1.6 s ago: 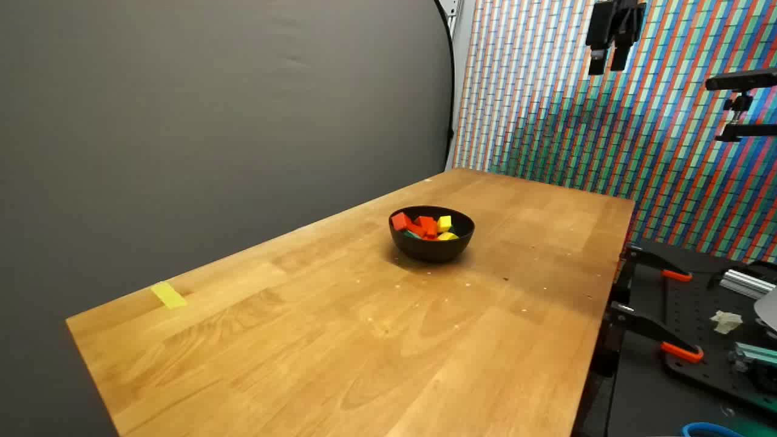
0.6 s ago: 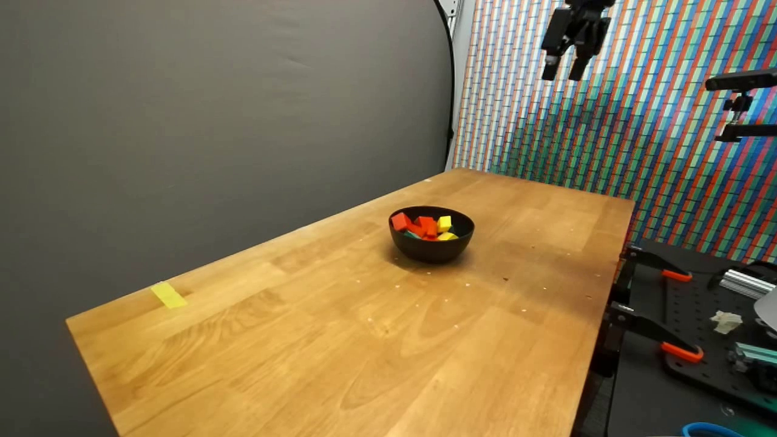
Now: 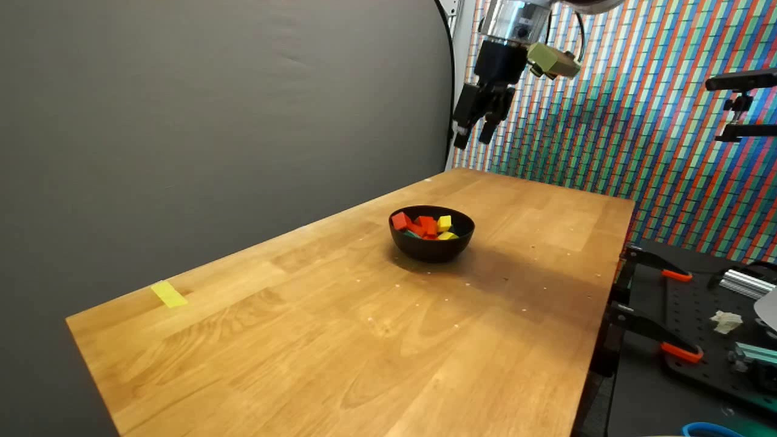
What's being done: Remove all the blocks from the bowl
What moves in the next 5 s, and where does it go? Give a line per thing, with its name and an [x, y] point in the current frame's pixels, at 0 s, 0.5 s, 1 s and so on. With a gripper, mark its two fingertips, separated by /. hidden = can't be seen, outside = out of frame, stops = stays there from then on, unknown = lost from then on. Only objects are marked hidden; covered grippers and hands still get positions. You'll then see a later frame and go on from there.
green cube: hidden hidden hidden hidden hidden hidden [448, 224] [443, 201] [438, 205] [434, 273] [430, 320]
orange rectangular block: [431, 228] [431, 228] [431, 228] [431, 228] [431, 228] [432, 228] [437, 223] [434, 198] [431, 171] hidden [424, 356]
yellow block: [444, 223] [444, 223] [444, 223] [444, 223] [444, 223] [446, 224] [458, 232] [458, 233] [458, 233] [458, 233] hidden
gripper: [482, 143]/[460, 148] [483, 158]/[461, 164] [482, 189]/[460, 197] [474, 212]/[452, 222] [456, 217]/[433, 227] [449, 221]/[427, 232] [448, 226]/[432, 234] [445, 198]/[428, 204] [430, 183]/[414, 190] [420, 264]/[413, 287] [430, 299]/[422, 334]

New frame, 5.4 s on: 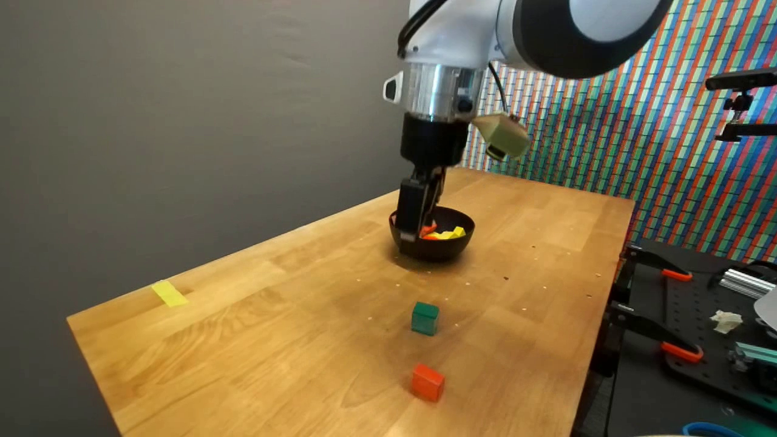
gripper: [423, 227]/[408, 255] [441, 170]/[422, 188] [439, 201]/[416, 215] [438, 200]/[412, 211] [443, 214]/[417, 225] [436, 229]/[416, 237] [424, 217]/[412, 222] [420, 185]/[416, 186] [441, 190]/[422, 197] [445, 202]/[419, 211] [437, 214]/[413, 222]

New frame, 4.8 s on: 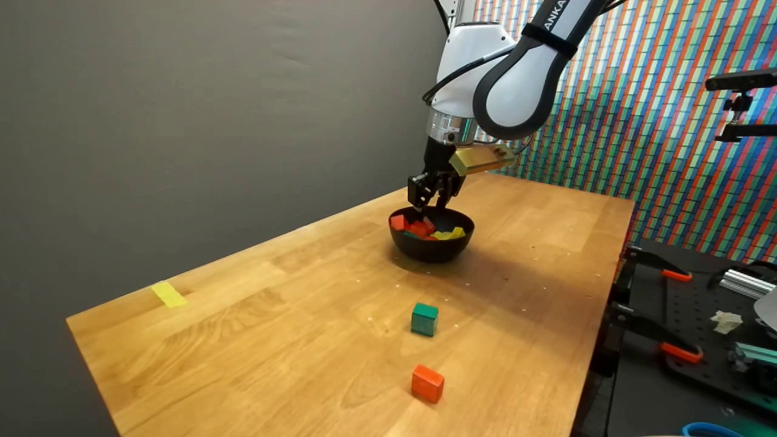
red triangular block: [424, 225] [419, 221] [419, 220] [418, 220] [418, 220] [418, 220] [417, 220] [416, 221] [415, 222] [426, 195] [473, 179]
gripper: [437, 214]/[419, 220] [432, 219]/[407, 227] [426, 223]/[408, 229] [424, 212]/[406, 217] [435, 192]/[416, 196] [443, 203]/[413, 208] [428, 213]/[410, 215] [424, 216]/[396, 218] [418, 226]/[405, 228] [422, 203]/[410, 204] [481, 156]/[470, 159]

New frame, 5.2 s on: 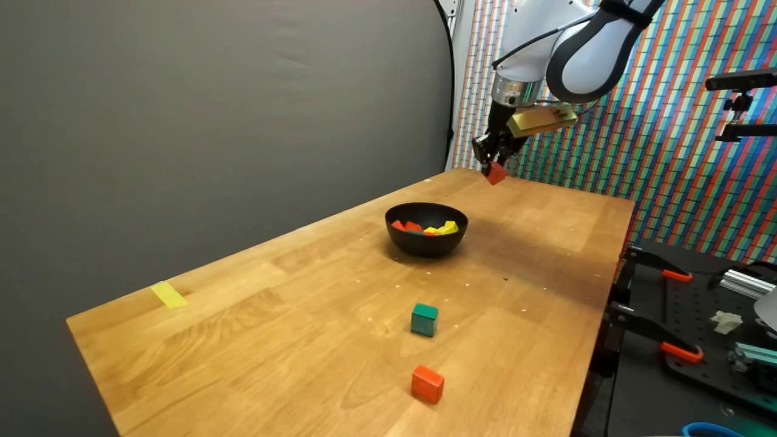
red triangular block: [495, 174] [505, 225] stops
gripper: [497, 171]/[485, 174] [509, 217]/[494, 222] [502, 182]/[472, 192] [464, 171]/[435, 178] [438, 199]/[409, 205] [422, 212]/[396, 219] [423, 220]/[398, 228] [427, 228]/[405, 237] [426, 225]/[406, 232] [417, 218]/[406, 221] [411, 208]/[407, 210]

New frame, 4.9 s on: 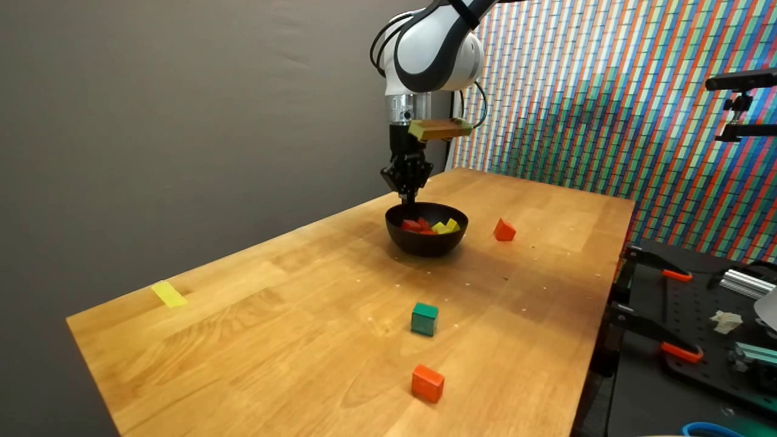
red cube: [409, 227] [409, 227] [409, 227] [409, 227] [403, 215] [391, 192] [380, 169] [358, 192] [332, 232] [322, 248] [322, 248]
gripper: [410, 209]/[408, 210] [417, 208]/[399, 214] [407, 220]/[403, 221] [420, 220]/[400, 228] [424, 225]/[402, 235] [413, 231]/[404, 236] [394, 174]/[387, 179] [348, 197]/[341, 202] [337, 233]/[329, 242] [362, 180]/[344, 193] [413, 177]/[396, 187]

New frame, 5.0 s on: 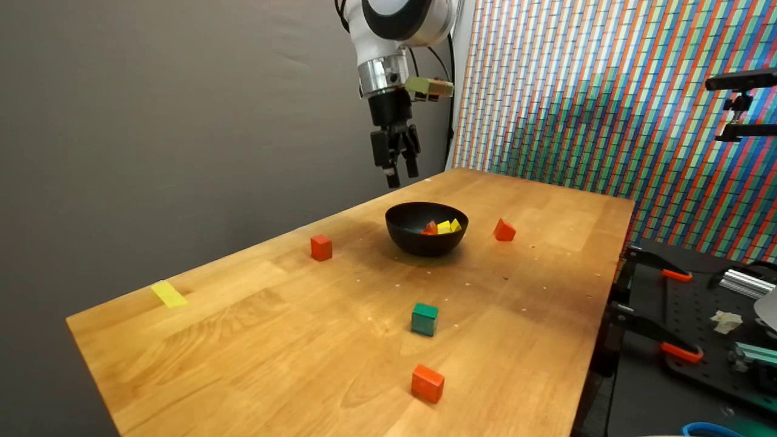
green block: hidden hidden hidden [414, 232] [411, 198] [434, 167] [441, 177] [442, 196] [443, 208] stops
gripper: [413, 177]/[396, 187] [428, 210]/[414, 222] [422, 230]/[409, 243] [417, 237]/[410, 244] [412, 202]/[405, 206] [437, 160]/[428, 162] [460, 189]/[450, 191] [471, 188]/[444, 195] [442, 171]/[412, 177] [433, 202]/[406, 213] [443, 219]/[416, 232]

